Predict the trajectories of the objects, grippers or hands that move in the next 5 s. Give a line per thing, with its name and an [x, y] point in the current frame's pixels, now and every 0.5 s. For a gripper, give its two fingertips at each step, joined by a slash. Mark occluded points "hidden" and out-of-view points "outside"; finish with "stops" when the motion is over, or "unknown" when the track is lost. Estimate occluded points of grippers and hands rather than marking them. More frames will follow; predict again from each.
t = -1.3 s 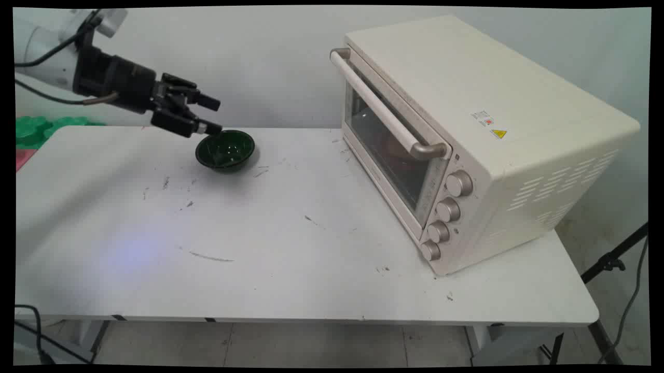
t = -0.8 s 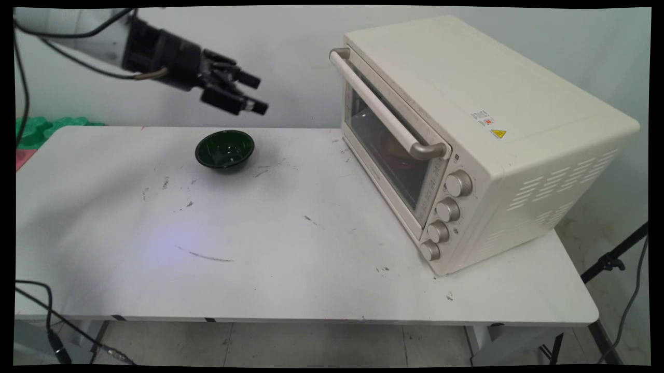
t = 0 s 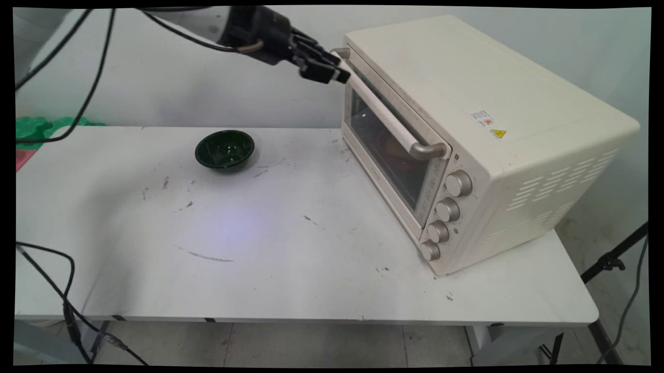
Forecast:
glass oven door with handle: [387, 139] [387, 139] [387, 139] [384, 141] [376, 145] [369, 149] [358, 154] [347, 163] [339, 171] [333, 179] [330, 184]
black robot gripper: [349, 78]/[339, 62] [368, 76]/[358, 66] [378, 81]/[369, 74] [373, 88]/[367, 81] [359, 95]/[354, 89] [345, 103]/[340, 97] [330, 115]/[325, 109] [315, 133]/[310, 126] [302, 149]/[298, 142] [292, 165]/[288, 157] [285, 176]/[282, 168]

